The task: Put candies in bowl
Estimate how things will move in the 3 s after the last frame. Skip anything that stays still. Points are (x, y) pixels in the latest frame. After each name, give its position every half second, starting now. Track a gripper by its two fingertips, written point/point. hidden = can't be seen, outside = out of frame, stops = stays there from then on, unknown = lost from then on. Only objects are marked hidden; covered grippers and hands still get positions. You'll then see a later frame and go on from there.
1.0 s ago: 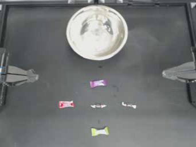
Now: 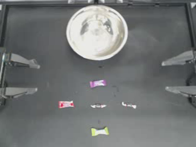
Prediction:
left gripper: (40, 67)/(37, 90) (42, 68)/(41, 92) (57, 75)/(57, 96) (63, 85)/(62, 105) (67, 92)/(66, 112) (69, 94)/(67, 113) (70, 95)/(68, 114)

